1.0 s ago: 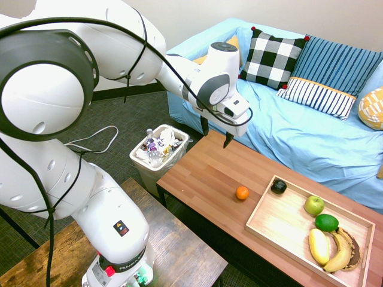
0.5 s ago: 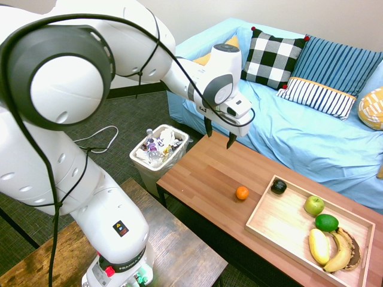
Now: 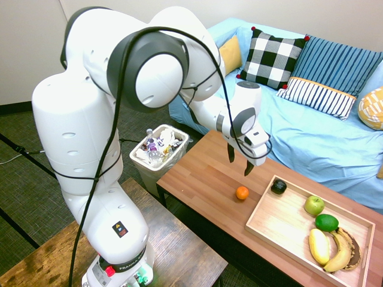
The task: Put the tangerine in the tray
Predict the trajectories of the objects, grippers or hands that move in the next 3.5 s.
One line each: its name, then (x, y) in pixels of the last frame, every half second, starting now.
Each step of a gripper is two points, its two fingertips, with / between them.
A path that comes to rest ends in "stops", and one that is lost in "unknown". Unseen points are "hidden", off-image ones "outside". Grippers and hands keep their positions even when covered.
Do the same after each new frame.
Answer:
orange tangerine: (242, 193) (242, 193) (242, 193) (242, 192) (241, 191) (259, 192) (283, 202) (287, 211)
gripper: (245, 171)/(232, 159) (250, 189)/(239, 175) (247, 197)/(237, 184) (246, 199)/(237, 186) (243, 196)/(237, 187) (259, 191)/(254, 184) (286, 213)/(281, 204) (287, 215)/(282, 207)

